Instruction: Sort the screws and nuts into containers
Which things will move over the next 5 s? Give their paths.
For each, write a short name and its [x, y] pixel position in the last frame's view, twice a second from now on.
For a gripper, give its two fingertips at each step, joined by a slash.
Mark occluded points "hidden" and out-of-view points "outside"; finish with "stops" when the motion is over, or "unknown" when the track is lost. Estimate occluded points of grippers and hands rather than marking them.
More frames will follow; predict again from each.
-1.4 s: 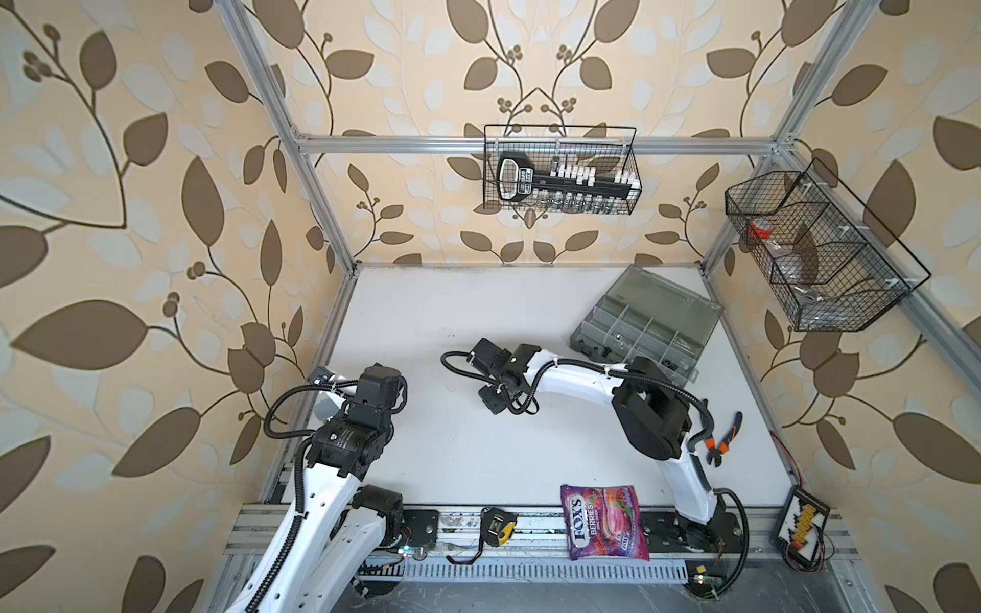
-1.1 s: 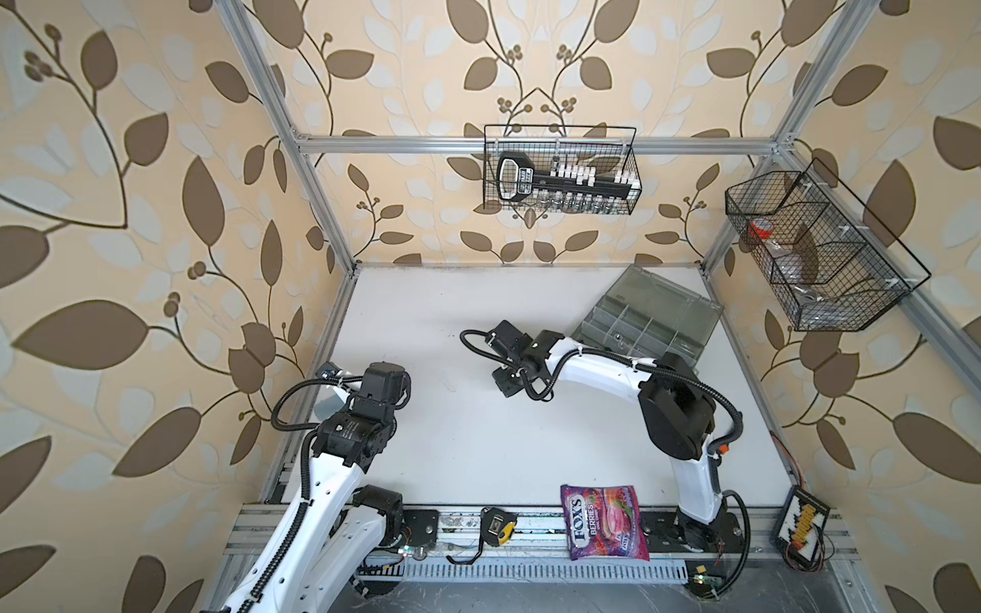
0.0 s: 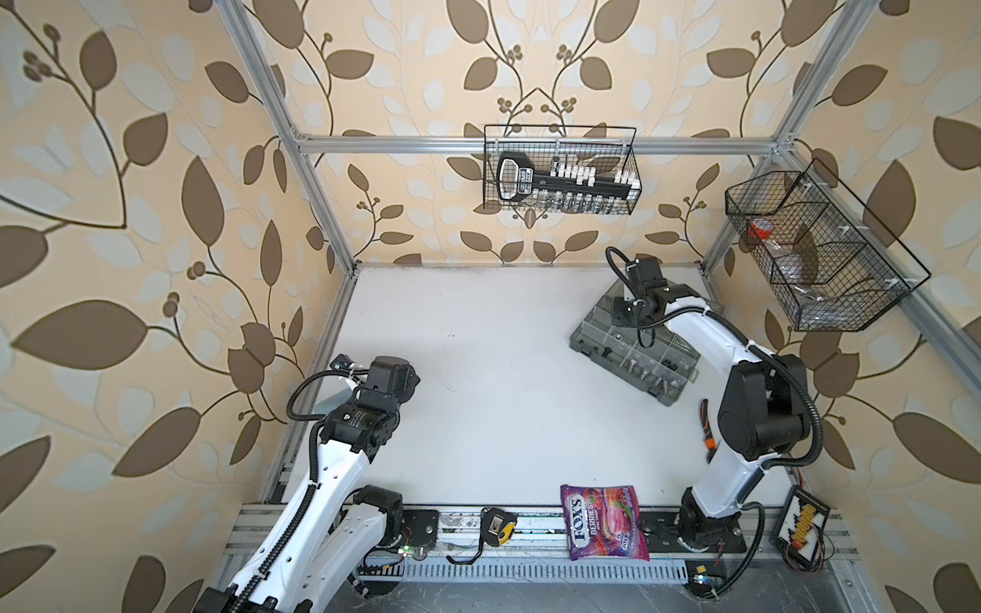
robot's left gripper: [369, 402]/[400, 369] [370, 401]/[401, 369] [370, 401]/[402, 369] [371, 401]/[402, 369] [371, 400]/[402, 369] [376, 395]/[409, 365] [388, 380]/[423, 357] [389, 370]/[427, 357] [385, 359]/[424, 354] [397, 360]/[435, 360] [400, 356]/[435, 355]
robot's right gripper: [617, 316]/[625, 317] [620, 325]/[628, 326] [619, 330]/[627, 330] [617, 331]/[626, 332] [616, 331]/[627, 332] [623, 322]/[652, 325] [632, 332]/[671, 339] [642, 335]/[683, 342] [646, 340]/[687, 346] [654, 337]/[696, 345] [669, 348]/[709, 360]

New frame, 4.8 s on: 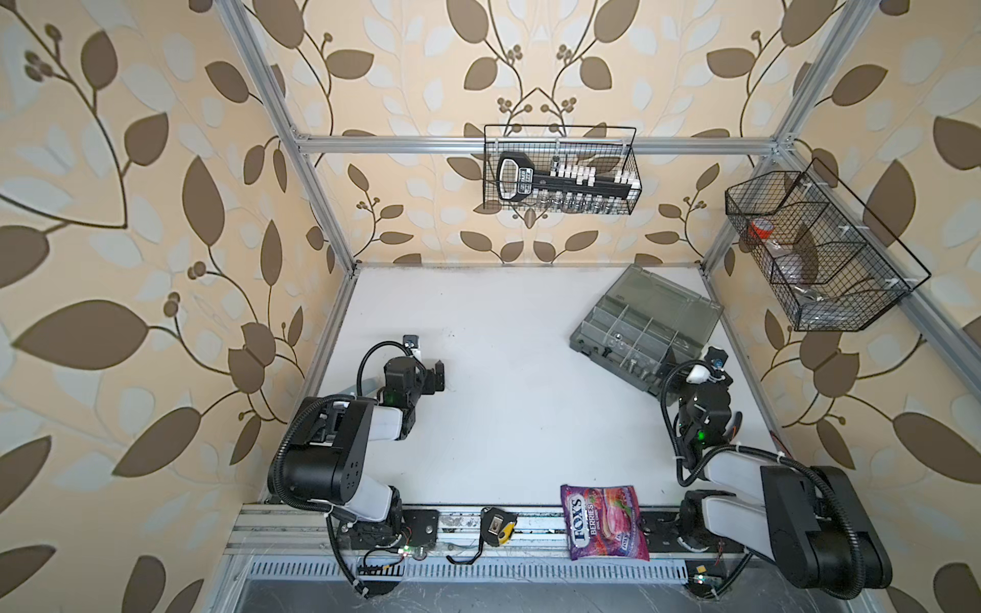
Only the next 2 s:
robot's right gripper: [669, 348]/[710, 361] [659, 354]/[698, 364] [639, 352]/[676, 351] stops

